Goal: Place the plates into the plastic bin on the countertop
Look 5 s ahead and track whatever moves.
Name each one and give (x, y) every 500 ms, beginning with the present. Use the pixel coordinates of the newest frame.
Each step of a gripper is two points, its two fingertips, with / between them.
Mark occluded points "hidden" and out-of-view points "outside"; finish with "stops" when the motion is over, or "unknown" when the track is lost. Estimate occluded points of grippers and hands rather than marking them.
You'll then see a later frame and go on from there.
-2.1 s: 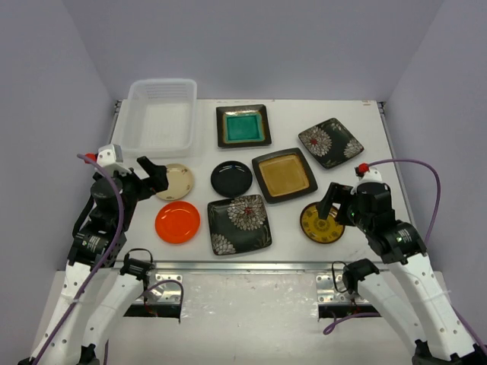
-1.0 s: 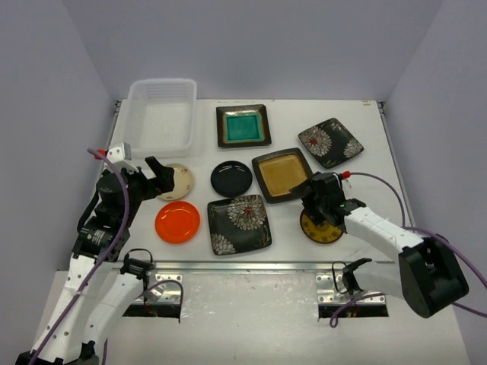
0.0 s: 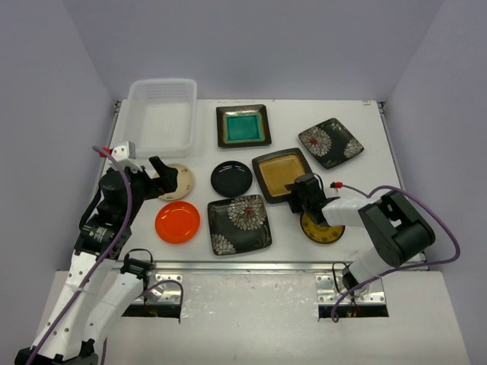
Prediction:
square amber plate with dark rim: (285, 175) (288, 177) (291, 174) (276, 161) (256, 162) (254, 165) (222, 146) (172, 117) (155, 113) (161, 110) (164, 112)
robot's left gripper: (148, 175)/(176, 170) (149, 174)/(176, 170) (153, 175)/(180, 171) (196, 164)/(216, 163) (233, 167)/(240, 166) (237, 162)/(239, 162) (236, 162)/(237, 162) (158, 129)/(158, 128) (146, 131)/(146, 129) (153, 116)/(153, 115) (158, 122)/(159, 100)
robot's right gripper: (287, 187)/(289, 198) (292, 196)/(292, 196) (301, 187)/(301, 187) (294, 167)/(294, 167) (280, 168)/(280, 168) (280, 171)/(280, 171) (279, 161)/(281, 170) (292, 163)/(303, 173) (291, 178)/(303, 188) (290, 184)/(302, 194) (290, 184)/(302, 194)

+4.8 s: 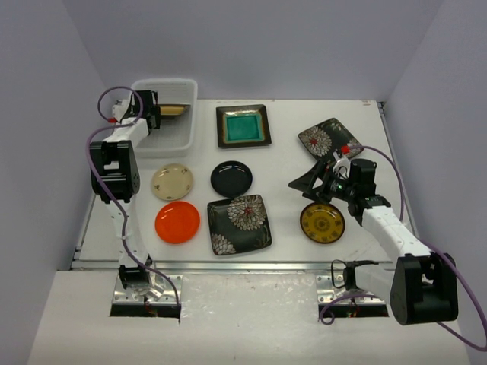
square teal plate with dark rim: (243, 126) (243, 126) (243, 126) (243, 126) (243, 126) (243, 126) (254, 128) (269, 130) (257, 129) (244, 127) (242, 128)
robot's left gripper: (156, 117)/(156, 113) (159, 125)/(160, 102) (149, 110)/(149, 84) (150, 121)/(156, 99) (151, 160)/(171, 152) (147, 169)/(170, 162) (148, 170)/(171, 163) (180, 171)/(196, 166) (213, 155)/(228, 149) (223, 140)/(234, 134) (226, 136)/(226, 135)
robot's right gripper: (290, 184)/(302, 194) (290, 184)/(301, 194) (289, 181)/(299, 194) (265, 148)/(275, 163) (251, 138)/(258, 157) (250, 138)/(251, 146) (253, 141)/(253, 141) (278, 141)/(278, 141) (274, 139)/(274, 139) (261, 142)/(261, 142) (262, 141)/(262, 141)

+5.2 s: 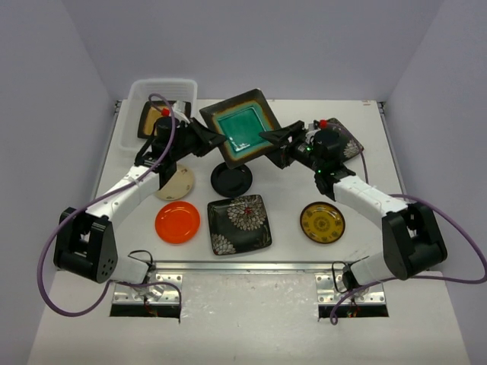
square teal plate with dark rim: (243, 128) (192, 109) (157, 110) (163, 118) stops
square black floral plate: (239, 224) (239, 224) (239, 224) (239, 224) (239, 224) (239, 224) (239, 224) (239, 224) (239, 224) (239, 220) (245, 205)
robot's left gripper: (224, 137)/(224, 136) (172, 122)/(172, 121) (147, 120)/(147, 119) (157, 128)/(157, 127) (159, 129)/(158, 106) (166, 137)/(168, 113) (169, 121)/(172, 97) (167, 129)/(178, 113) (170, 184)/(188, 178) (176, 191)/(193, 188) (203, 200)/(217, 197)
robot's right gripper: (262, 133)/(263, 148) (291, 146)/(292, 165) (296, 170)/(297, 187) (295, 172)/(297, 189) (295, 173)/(297, 190) (278, 174)/(293, 178) (270, 197)/(286, 196) (255, 210)/(271, 208) (257, 220)/(264, 221) (265, 223)/(265, 223) (269, 205)/(269, 205)

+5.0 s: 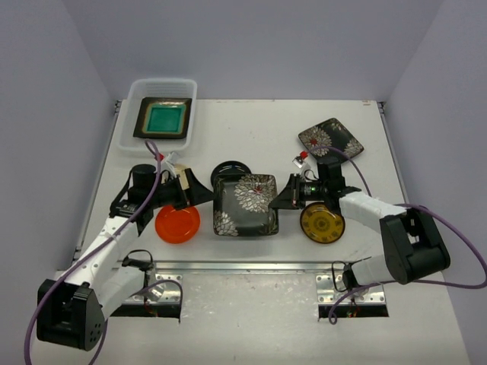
square black floral plate: (245, 205) (244, 201) (204, 151) (157, 111) (161, 107) (164, 114) stops
robot's left gripper: (202, 200)/(217, 197) (223, 197)/(223, 197) (186, 160)/(187, 160) (145, 123)/(145, 123) (152, 118)/(152, 117) (153, 128)/(153, 105) (159, 134)/(162, 111) (158, 134)/(162, 111) (143, 124)/(151, 99) (150, 167)/(168, 158) (153, 179)/(175, 175)
robot's right gripper: (269, 205)/(269, 205) (268, 202)/(268, 202) (285, 182)/(294, 190) (289, 186)/(298, 193) (288, 188)/(298, 196) (288, 188)/(298, 196) (292, 190)/(305, 199) (295, 188)/(309, 198) (319, 174)/(334, 193) (330, 165)/(341, 185) (342, 148)/(346, 161)

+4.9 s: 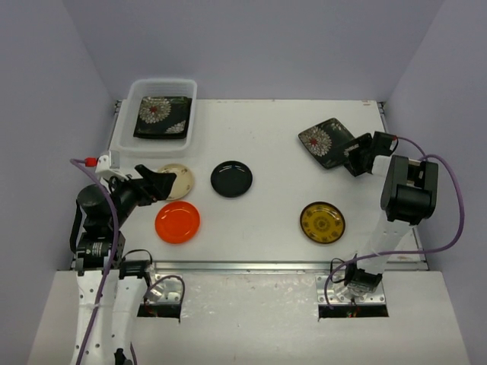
square black floral plate: (331, 143) (329, 142) (280, 147) (251, 162) (243, 167) (243, 164) (225, 150) (160, 114) (160, 113) stops
robot's left gripper: (152, 177)/(174, 174) (156, 180)/(177, 175) (200, 174)/(216, 168) (215, 153)/(223, 153) (212, 163)/(227, 162) (220, 162)/(221, 162) (205, 151)/(205, 151) (142, 126)/(142, 125) (152, 126)/(152, 125) (153, 125)/(153, 101) (159, 129)/(160, 106)
robot's right gripper: (340, 148)/(346, 165) (341, 159)/(341, 159) (304, 158)/(304, 158) (270, 163)/(270, 163) (267, 163)/(267, 163) (265, 160)/(266, 160) (274, 160)/(286, 168) (283, 189)/(292, 198) (283, 195)/(291, 203) stops

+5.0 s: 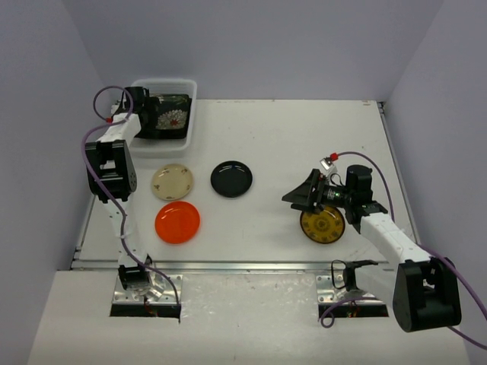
round black plate: (231, 179) (231, 179) (231, 179) (231, 179) (243, 191) (244, 196) (181, 137) (154, 109) (158, 112) (164, 112) (164, 112)
robot's left gripper: (159, 129)/(160, 106) (154, 130)/(158, 106) (143, 122)/(157, 104) (160, 176)/(182, 171) (185, 190)/(205, 185) (228, 195)/(230, 195) (178, 144)/(178, 144) (141, 107)/(141, 106) (145, 115)/(154, 97) (153, 124)/(165, 105) (139, 123)/(153, 103)
robot's right gripper: (283, 198)/(290, 205) (281, 199)/(289, 207) (255, 183)/(268, 191) (247, 175)/(250, 177) (261, 189)/(261, 189) (261, 191)/(261, 191) (269, 193)/(284, 199) (275, 210)/(291, 217) (273, 214)/(289, 220) (240, 221)/(258, 223) (201, 217)/(218, 220)

